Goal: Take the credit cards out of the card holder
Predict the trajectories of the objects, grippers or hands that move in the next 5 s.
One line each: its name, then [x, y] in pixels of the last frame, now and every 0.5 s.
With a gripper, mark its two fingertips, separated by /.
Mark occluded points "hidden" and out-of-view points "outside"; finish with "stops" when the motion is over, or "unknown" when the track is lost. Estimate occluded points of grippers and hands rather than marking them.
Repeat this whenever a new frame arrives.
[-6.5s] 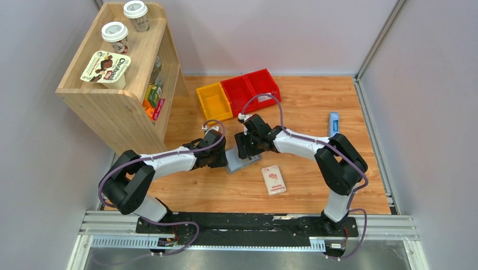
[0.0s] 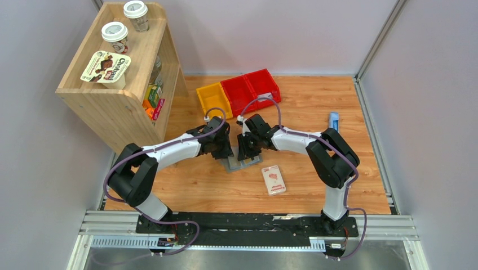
robot's right gripper: [239, 159]/[242, 158] [239, 159]/[242, 158] [239, 159]/[242, 158] [238, 158]/[244, 156] [236, 157]/[245, 152] [233, 162]/[241, 157] [238, 159]/[239, 159] [242, 155]/[242, 155] [244, 147]/[244, 147] [237, 154]/[246, 148] [233, 158]/[243, 150]

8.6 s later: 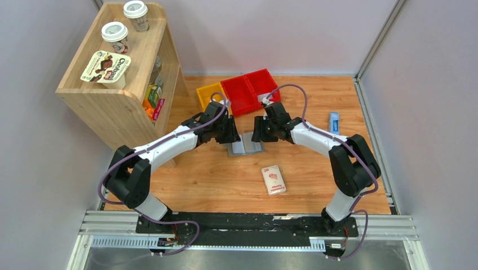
robot's left gripper: [235, 140]/[240, 140] [235, 147]/[239, 147] [233, 155]/[236, 155] [232, 156]/[235, 156] [226, 153]/[230, 153] [235, 145]/[240, 143] [235, 147]/[242, 145] [236, 147]/[242, 145] [240, 147]/[245, 145] [243, 146]/[246, 144] [243, 144]/[243, 144]
robot's right gripper: [252, 140]/[262, 139] [249, 144]/[257, 144] [246, 144]/[253, 144] [234, 142]/[241, 141] [228, 147]/[235, 147] [250, 136]/[253, 136] [251, 143]/[251, 143] stops

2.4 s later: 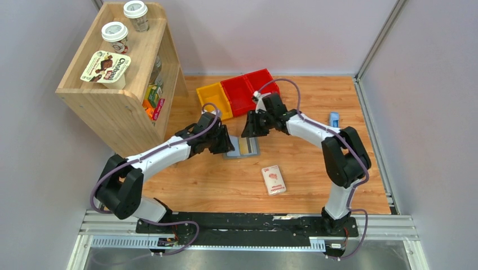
gold credit card: [245, 145] [245, 145] [245, 145] [245, 145] [246, 144] [246, 143] [243, 144] [232, 147] hidden hidden hidden
robot's left gripper: [229, 150]/[234, 149] [236, 145]/[242, 143] [235, 148]/[242, 145] [239, 147]/[244, 145] [242, 147]/[246, 145] [243, 145]/[244, 144] [242, 144]/[242, 144] [233, 150]/[233, 150] [222, 119]/[222, 119] [234, 98]/[234, 98] [239, 98]/[239, 98]
robot's right gripper: [243, 136]/[248, 136] [250, 141]/[251, 141] [252, 144]/[252, 144] [252, 143]/[252, 143] [252, 142]/[252, 142] [251, 142]/[252, 142] [251, 142]/[252, 142] [251, 142]/[252, 142] [254, 135]/[261, 137] [277, 133]/[296, 136] [292, 141]/[314, 145]

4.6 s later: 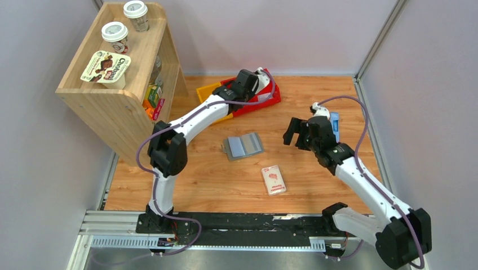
robot's left gripper: [237, 96]/[237, 96] [238, 99]/[238, 99] [239, 102]/[240, 104] [240, 95]/[246, 101] [231, 113]/[238, 115] [226, 147]/[232, 148] [222, 155]/[227, 156] [222, 155]/[227, 156] [223, 146]/[228, 147] [231, 148]/[233, 148] [230, 152]/[232, 152]
robot's right gripper: [284, 136]/[305, 140] [294, 143]/[316, 147] [294, 145]/[317, 149] [294, 146]/[316, 150] [284, 146]/[305, 148] [266, 133]/[285, 134] [246, 137]/[262, 136] [244, 142]/[255, 141] [244, 139]/[257, 138] [245, 142]/[254, 141] [242, 144]/[249, 143]

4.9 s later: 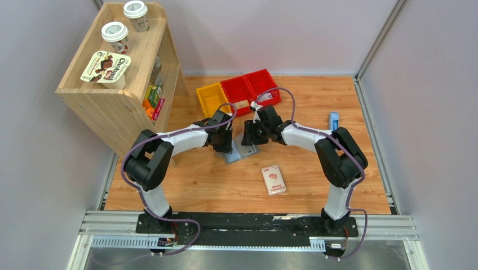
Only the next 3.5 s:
grey card holder: [240, 149] [240, 149] [240, 149] [240, 149] [240, 150] [239, 150] [231, 158] [229, 162]
robot's left gripper: [230, 152]/[231, 152] [231, 152]/[232, 152] [231, 152]/[232, 152] [231, 152]/[232, 152] [231, 152]/[232, 152] [230, 153]/[231, 153] [221, 154]/[223, 154] [208, 151]/[211, 151]
robot's right gripper: [242, 144]/[250, 142] [239, 143]/[248, 142] [243, 137]/[254, 136] [238, 137]/[248, 135] [237, 140]/[246, 138] [231, 142]/[239, 141] [222, 147]/[229, 146] [213, 151]/[220, 150]

